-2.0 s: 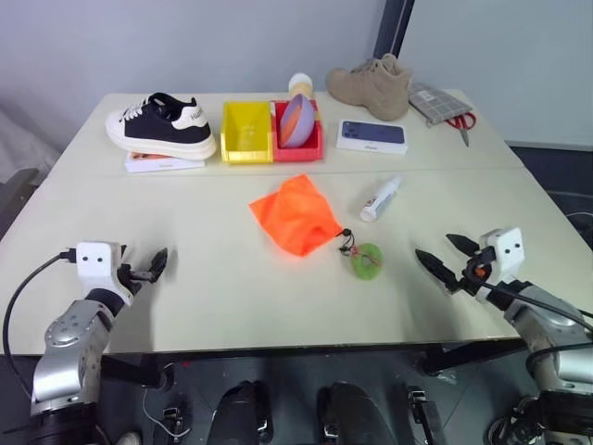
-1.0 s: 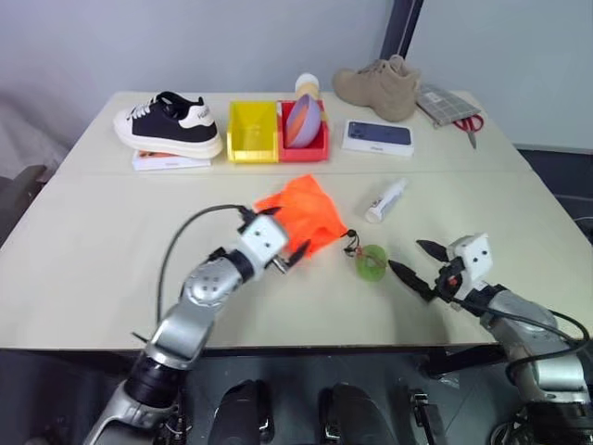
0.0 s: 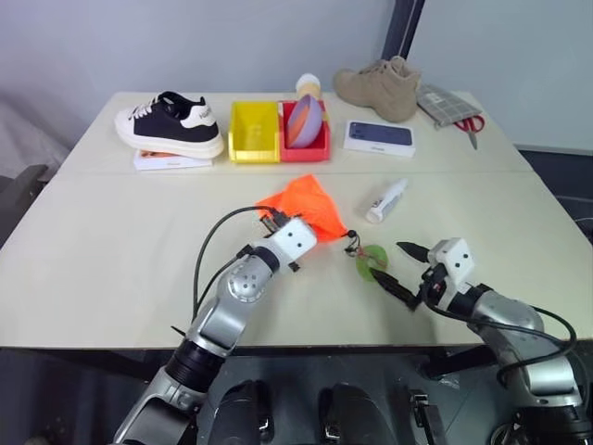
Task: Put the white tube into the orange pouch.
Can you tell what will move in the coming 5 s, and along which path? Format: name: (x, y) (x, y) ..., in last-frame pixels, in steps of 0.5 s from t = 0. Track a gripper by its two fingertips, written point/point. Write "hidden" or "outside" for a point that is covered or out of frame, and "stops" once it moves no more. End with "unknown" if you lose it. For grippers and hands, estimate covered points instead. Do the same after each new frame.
orange drawstring pouch: (300, 214) (292, 211) (286, 218) (290, 219) (291, 218) (291, 218) (295, 215) (297, 219) (293, 221) (291, 224) (293, 231)
white tube: (385, 201) (385, 201) (387, 200) (385, 199) (388, 195) (387, 193) (332, 262) (319, 249) (308, 237) (302, 232) (306, 243)
left gripper: (306, 232)/(297, 222) (285, 224)/(282, 222) (274, 231)/(266, 223) (288, 235)/(284, 230) (291, 233)/(288, 228) (298, 228)/(294, 223) (294, 223)/(288, 220) (305, 233)/(299, 228) (307, 244)/(302, 239) (306, 251)/(302, 245) (297, 250)/(291, 245)
right gripper: (369, 268)/(397, 243) (368, 263)/(395, 238) (369, 217)/(403, 205) (368, 206)/(387, 204) (377, 204)/(394, 202) (380, 207)/(404, 201) (333, 284)/(358, 268) (314, 261)/(337, 249) (307, 247)/(325, 238) (303, 248)/(322, 234) (321, 281)/(345, 253)

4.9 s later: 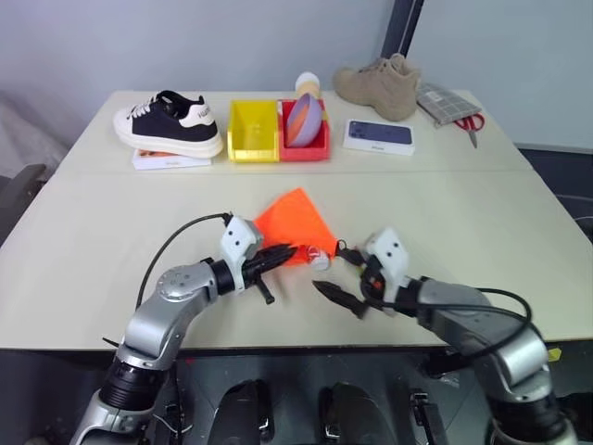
green round drawstring tag: (370, 262) (370, 262) (370, 253) (380, 216) (381, 184) (372, 190) (378, 180) (372, 184) (382, 174) (386, 165) (395, 159)
left gripper: (297, 248)/(292, 244) (294, 254)/(287, 249) (282, 257)/(265, 239) (277, 256)/(255, 232) (285, 245)/(262, 220) (287, 245)/(265, 220) (293, 245)/(271, 219) (312, 234)/(289, 200) (328, 243)/(303, 206) (334, 236)/(304, 199) (340, 228)/(311, 191)
right gripper: (312, 281)/(337, 251) (358, 283)/(378, 261) (367, 268)/(379, 257) (382, 226)/(391, 219) (383, 192)/(394, 186) (372, 197)/(385, 191) (378, 184)/(391, 180) (372, 191)/(385, 187) (382, 179)/(395, 176) (387, 167)/(399, 166) (398, 160)/(408, 161)

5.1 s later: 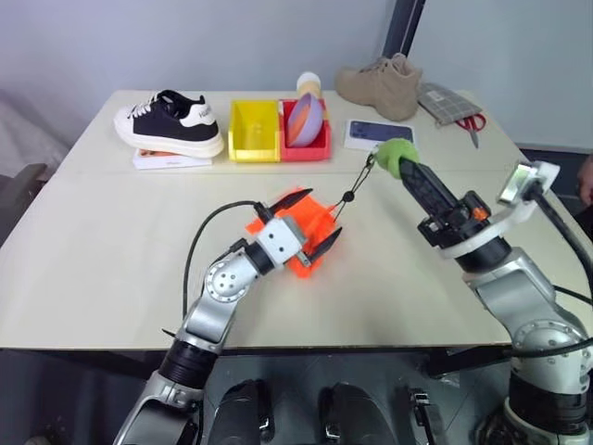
orange drawstring pouch: (296, 232) (301, 234) (306, 235) (305, 236) (308, 236) (309, 236) (309, 236) (309, 236) (309, 235) (304, 235) (299, 234)
green round drawstring tag: (397, 159) (407, 167) (417, 176) (403, 184) (400, 185) (396, 191) (396, 194) (396, 194) (396, 193) (397, 188) (397, 184)
left gripper: (342, 227)/(313, 189) (341, 218)/(316, 190) (340, 210)/(319, 190) (367, 221)/(354, 200) (375, 225)/(361, 205) (378, 224)/(365, 203) (380, 228)/(367, 206) (378, 225)/(369, 210) (372, 223)/(368, 216) (352, 238)/(348, 223) (332, 253)/(328, 231)
right gripper: (400, 159)/(410, 160) (408, 168)/(416, 169) (415, 177)/(423, 177) (401, 186)/(410, 187) (398, 189)/(407, 191) (395, 194)/(403, 196) (394, 197)/(403, 198) (394, 197)/(403, 198) (394, 197)/(403, 197) (394, 192)/(404, 193) (394, 187)/(404, 188)

